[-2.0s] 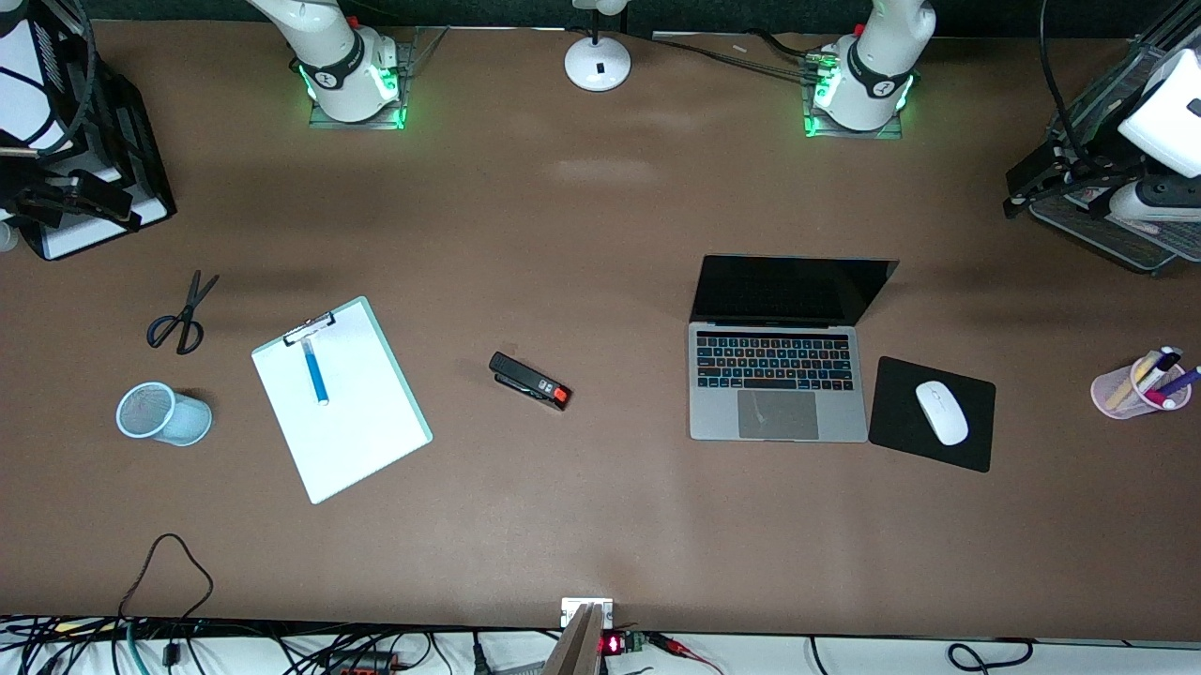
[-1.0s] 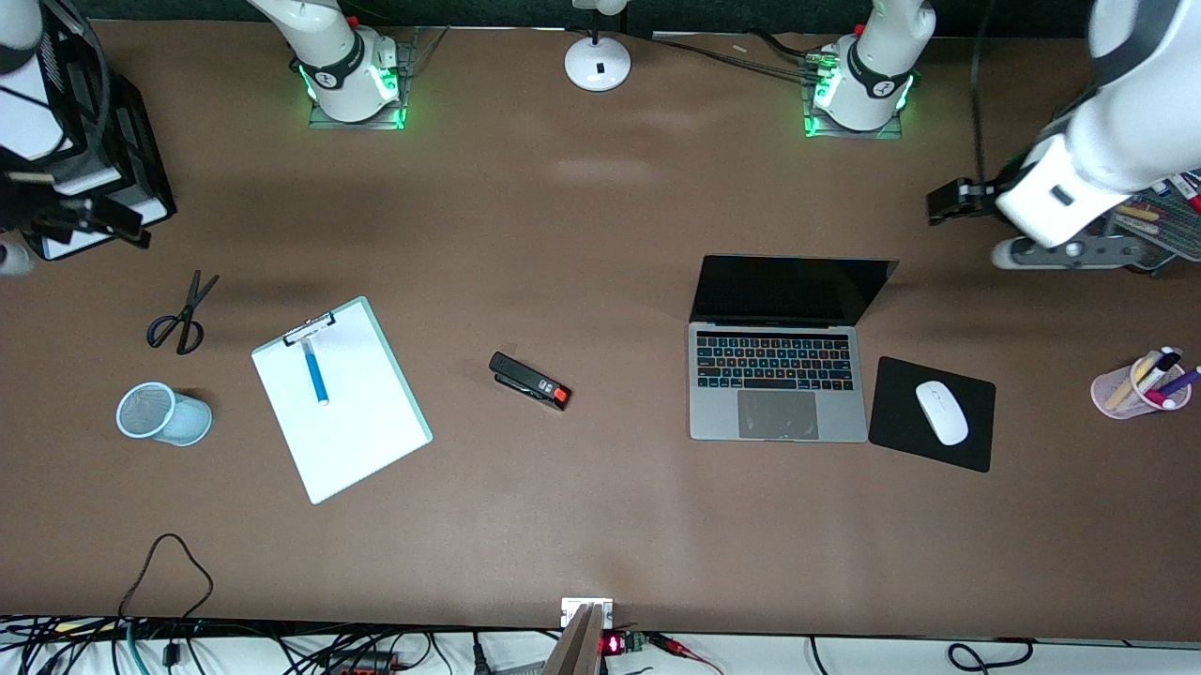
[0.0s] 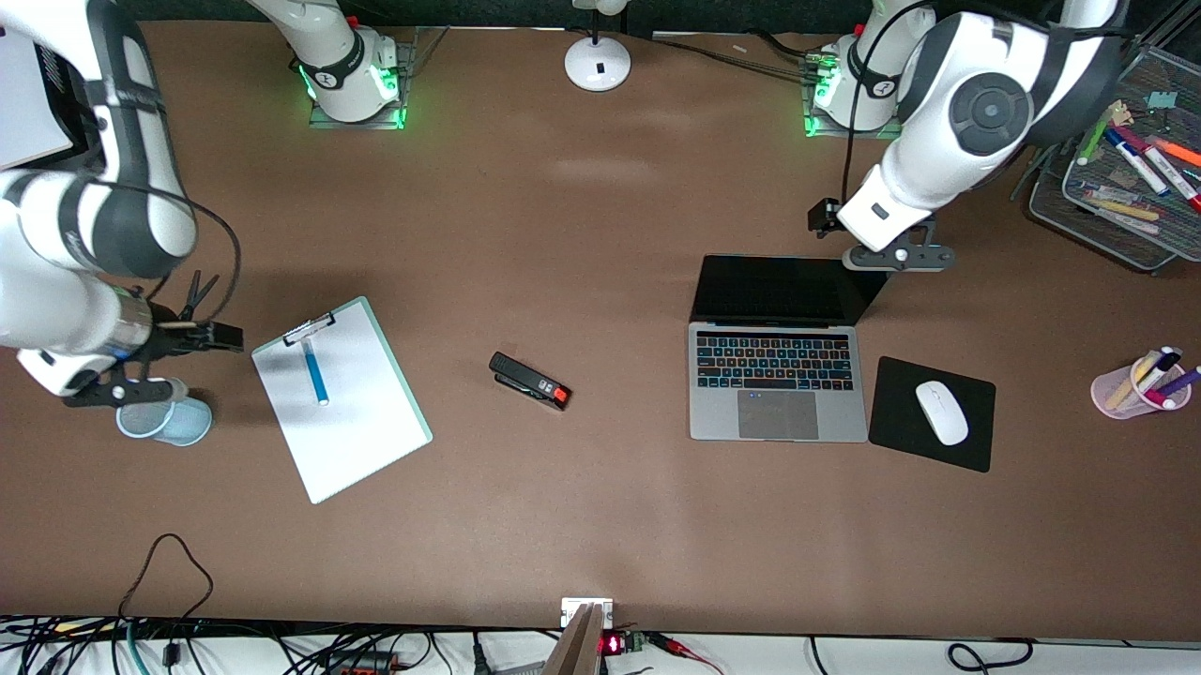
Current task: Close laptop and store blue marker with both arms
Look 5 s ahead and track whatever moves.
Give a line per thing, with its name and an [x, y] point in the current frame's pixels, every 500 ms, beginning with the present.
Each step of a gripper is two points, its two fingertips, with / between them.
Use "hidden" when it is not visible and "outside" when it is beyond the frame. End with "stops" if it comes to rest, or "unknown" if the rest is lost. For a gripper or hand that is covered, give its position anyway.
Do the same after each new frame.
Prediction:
silver laptop: [784, 349] [784, 349] [784, 350] [783, 353] [779, 367] [777, 379] stops
robot's left gripper: [819, 233]/[878, 233] [806, 234]/[863, 235] [790, 239]/[845, 243] [782, 255]/[836, 259] [776, 289]/[829, 292] [772, 332]/[822, 334] [775, 359]/[825, 361] [763, 377]/[809, 379] [757, 381]/[804, 383] [767, 400]/[815, 401] [801, 400]/[854, 400]
robot's right gripper: [180, 351]/[239, 346] [236, 376]/[291, 368] [262, 396]/[314, 388] [275, 402]/[325, 389] [294, 400]/[336, 387] [299, 399]/[331, 388] [301, 403]/[330, 392] [304, 408]/[331, 398] [307, 408]/[331, 399] [316, 407]/[335, 399] [321, 405]/[332, 401]

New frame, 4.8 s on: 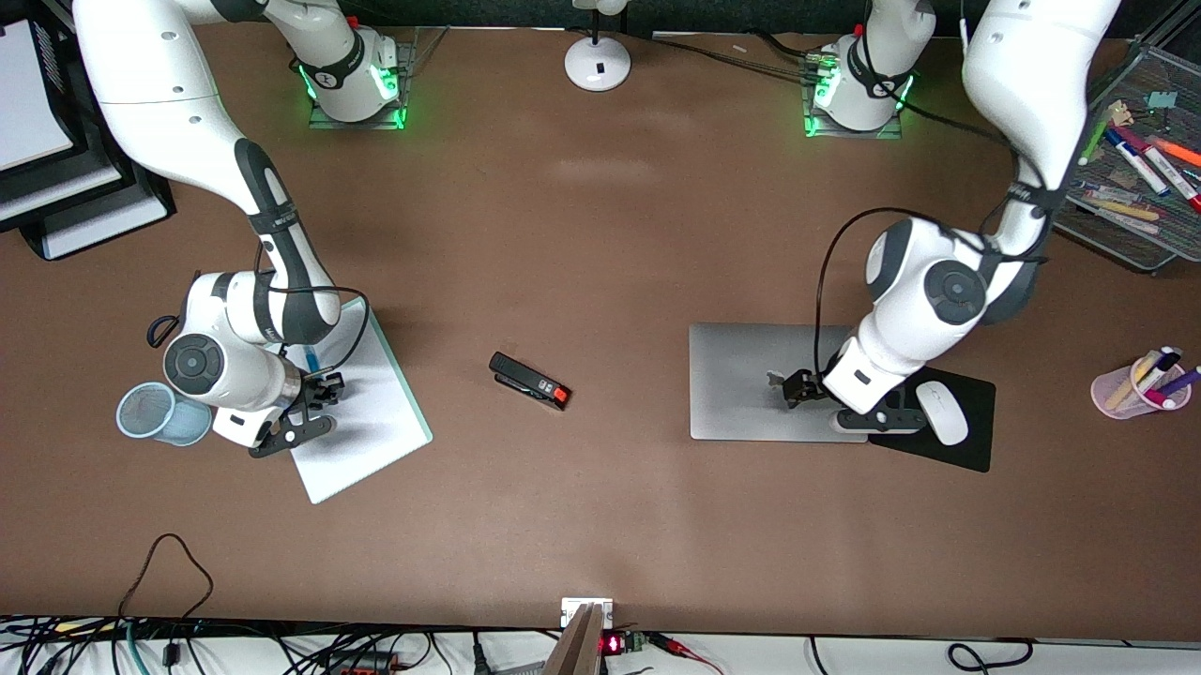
blue marker: [313, 371] hidden hidden hidden [168, 398] [134, 388] [115, 380] [109, 378] [108, 383] [112, 387] [119, 387]
robot's left gripper: [790, 404]/[841, 404] [839, 394]/[897, 391] [898, 332]/[966, 326] [941, 292]/[1016, 283] [999, 244]/[1083, 235] [1011, 210]/[1094, 207] [1013, 202]/[1096, 200] [1006, 209]/[1087, 208] [995, 227]/[1074, 226] stops
robot's right gripper: [319, 406]/[334, 400] [321, 407]/[330, 403] [296, 429]/[306, 423] [249, 433]/[259, 424] [189, 420]/[196, 409] [148, 407]/[155, 395] [134, 393]/[140, 382] [138, 390]/[144, 380] [133, 397]/[139, 386] [145, 400]/[150, 390] [154, 401]/[158, 390]

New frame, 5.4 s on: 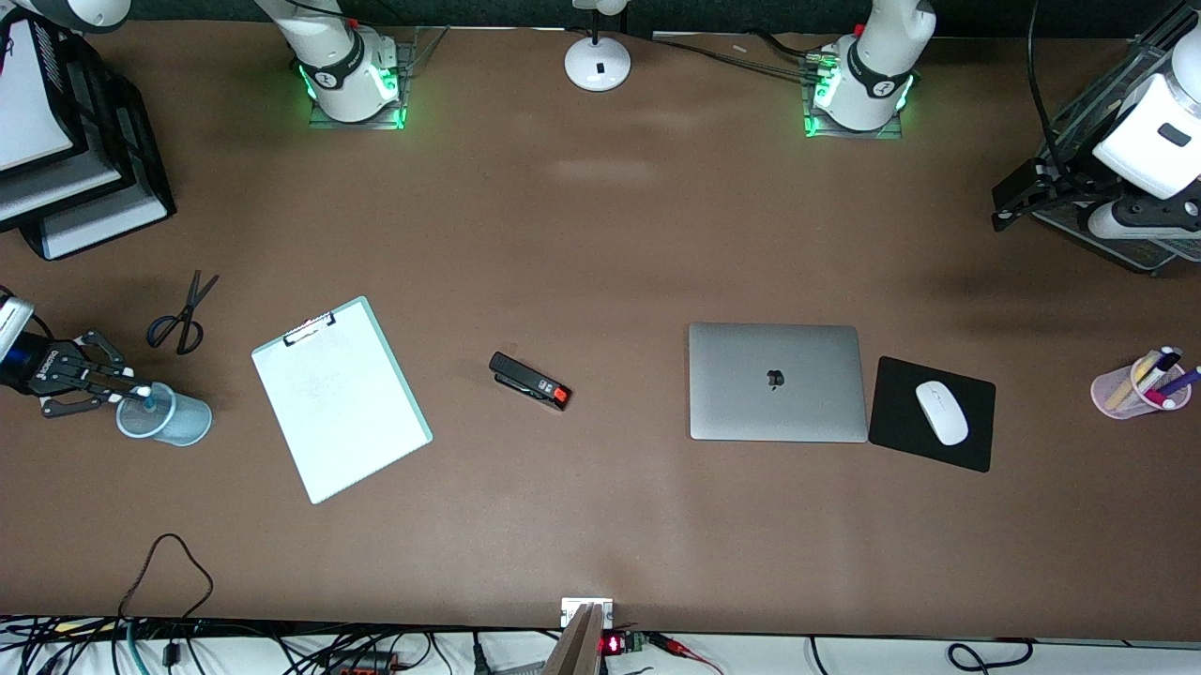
blue marker: [124, 388] [132, 389] [138, 392] [137, 398] [150, 408] stops
robot's right gripper: [151, 399]/[156, 388] [159, 396]/[164, 386] [162, 397]/[167, 387] [158, 406]/[162, 396] [142, 420]/[162, 380] [77, 406]/[105, 349] [19, 362]/[51, 296] [94, 365]/[125, 299] [162, 336]/[208, 284] [150, 289]/[213, 272] [74, 266]/[145, 269]

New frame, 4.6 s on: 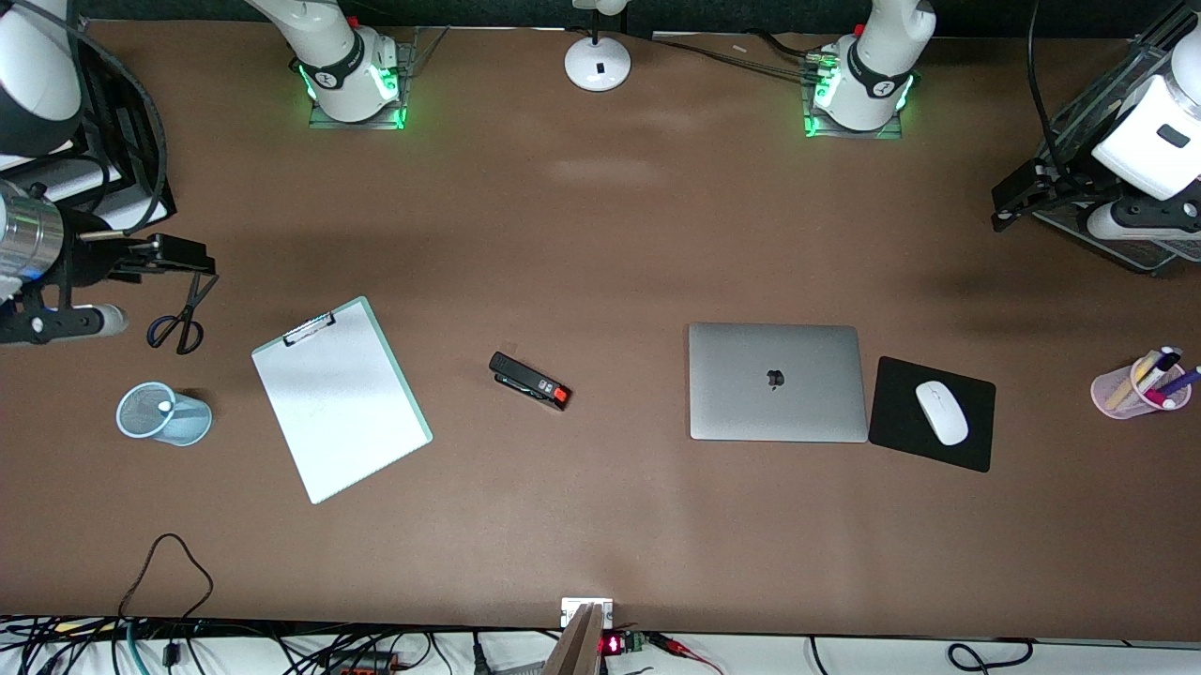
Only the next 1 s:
robot's right gripper: [142, 277]/[209, 268] [67, 267]/[138, 271] [68, 252]/[139, 255]

